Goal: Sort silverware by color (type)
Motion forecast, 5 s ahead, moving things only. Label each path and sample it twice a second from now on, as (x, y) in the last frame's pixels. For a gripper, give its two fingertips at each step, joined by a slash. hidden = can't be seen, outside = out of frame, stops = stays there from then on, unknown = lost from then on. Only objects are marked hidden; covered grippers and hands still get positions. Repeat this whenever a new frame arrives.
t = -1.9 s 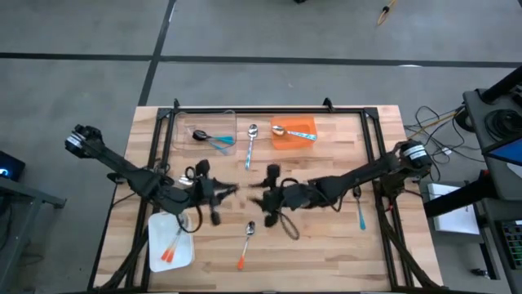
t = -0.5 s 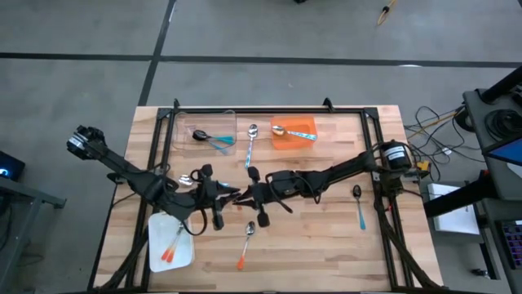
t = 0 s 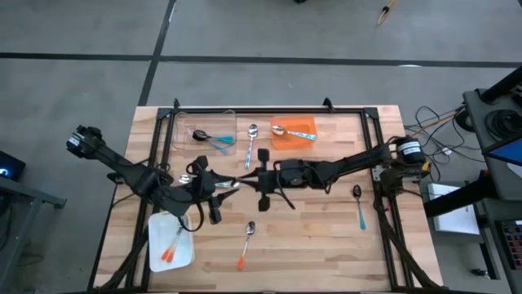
orange-handled metal spoon: (235, 182) (246, 158) (246, 152) (247, 152) (248, 151) (248, 151) hidden hidden hidden hidden hidden
robot's left gripper: (235, 180)/(238, 189) (230, 162)/(235, 170) (244, 152)/(250, 159) (255, 141)/(260, 148) (255, 137)/(259, 143) (257, 140)/(258, 140) (257, 139)/(257, 139) (250, 146)/(250, 146) (199, 197)/(199, 197) (179, 226)/(179, 226) (180, 229)/(180, 229)
robot's right gripper: (237, 177)/(237, 177) (246, 154)/(246, 154) (247, 144)/(247, 144) (247, 144)/(247, 144) (248, 141)/(248, 141) (248, 141)/(248, 141) (246, 145)/(250, 139) (247, 146)/(251, 138) (252, 139)/(256, 132) stops

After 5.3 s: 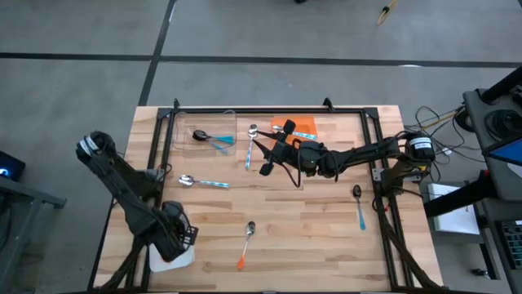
robot's left gripper: (178, 232)/(178, 232) (175, 234)/(175, 234) (176, 235)/(176, 235) (176, 233)/(176, 233) (175, 232)/(176, 232) (176, 234)/(179, 235) (203, 216)/(204, 218) (224, 183)/(224, 186) (222, 153)/(222, 155) (194, 124)/(196, 126) (180, 118)/(182, 120)
robot's right gripper: (253, 138)/(256, 132) (253, 138)/(256, 132) (253, 138)/(256, 132) (253, 139)/(256, 132) (253, 139)/(256, 132) (253, 139)/(256, 132) (253, 139)/(256, 132) (250, 146)/(253, 139) (242, 166)/(245, 160) (235, 166)/(238, 160) (214, 171)/(216, 164)

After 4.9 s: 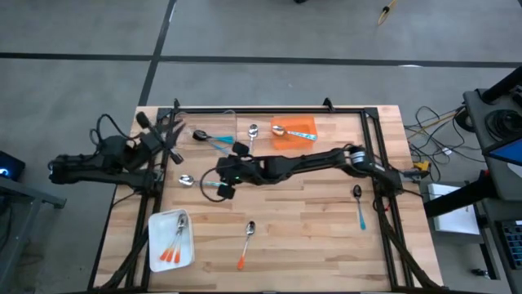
metal spoon with blue patterned handle: (202, 182) (202, 182) (202, 182) (202, 182) (202, 182) (205, 183) (216, 180) (239, 154) (269, 127) (285, 110) (292, 109)
robot's right gripper: (217, 169)/(219, 163) (204, 175)/(206, 169) (204, 183)/(205, 177) (207, 182)/(210, 174) (211, 183)/(213, 177) (211, 183)/(211, 182) (223, 180)/(223, 179) (245, 156)/(245, 155) (273, 128)/(273, 127) (290, 110)/(290, 109) (297, 110)/(297, 109)

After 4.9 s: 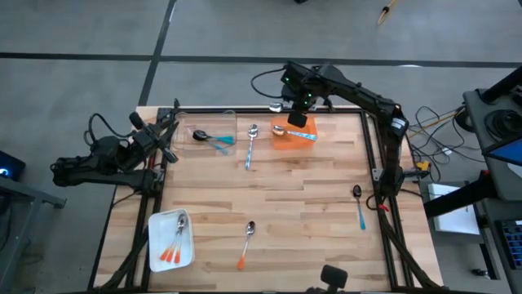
metal spoon with blue patterned handle: (292, 108) (294, 112) (295, 116) (297, 120) (296, 123) (296, 126) stops
robot's right gripper: (296, 109)/(296, 108) (301, 112)/(302, 112) (300, 119)/(300, 118) (301, 122)/(301, 121) (301, 126)/(301, 125) (299, 128)/(299, 128) stops

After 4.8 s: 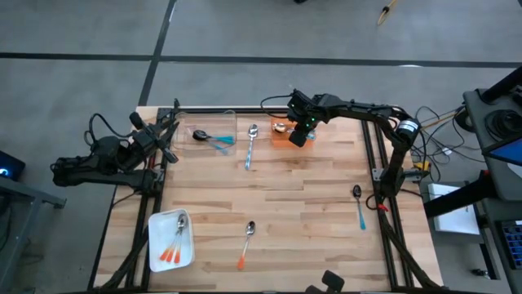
robot's left gripper: (178, 120)/(180, 122) (178, 120)/(180, 122) (178, 120)/(180, 122) (178, 120)/(180, 122) (178, 120)/(180, 122) (178, 120)/(180, 122) (178, 120)/(180, 122) (189, 134)/(190, 136) (203, 141)/(204, 142) (209, 141)/(210, 143) (212, 141)/(213, 143)
robot's right gripper: (298, 131)/(299, 129) (298, 131)/(299, 130) (297, 132)/(299, 129) (297, 130)/(300, 126) (291, 141)/(295, 138) (287, 160)/(290, 158) (306, 192)/(308, 190) (341, 214)/(343, 211) (358, 208)/(362, 205) (356, 206)/(363, 202) (352, 204)/(357, 201)

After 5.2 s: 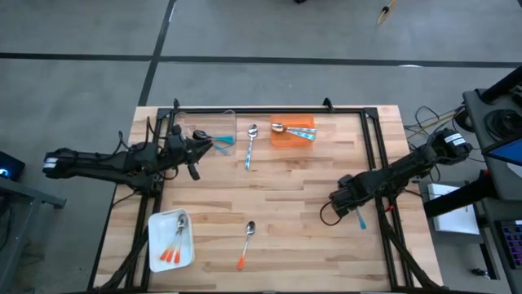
black spoon with teal handle: (356, 207) (352, 207) (330, 195) (300, 175) (285, 162) (273, 149) (274, 140) (273, 140) (273, 139) (273, 139) (274, 145)
robot's left gripper: (213, 142)/(213, 143) (213, 141)/(214, 143) (218, 143)/(219, 145) (229, 146)/(230, 148) (235, 146)/(236, 148) (242, 144)/(242, 146) (251, 145)/(252, 147) (268, 146)/(272, 152) (270, 138)/(275, 146) (272, 141)/(273, 142) (275, 145)/(275, 145)
robot's right gripper: (352, 203)/(355, 201) (348, 203)/(348, 203) (326, 192)/(326, 192) (297, 174)/(297, 174) (276, 161)/(276, 161) (271, 146)/(271, 146) (272, 137)/(272, 137) stops

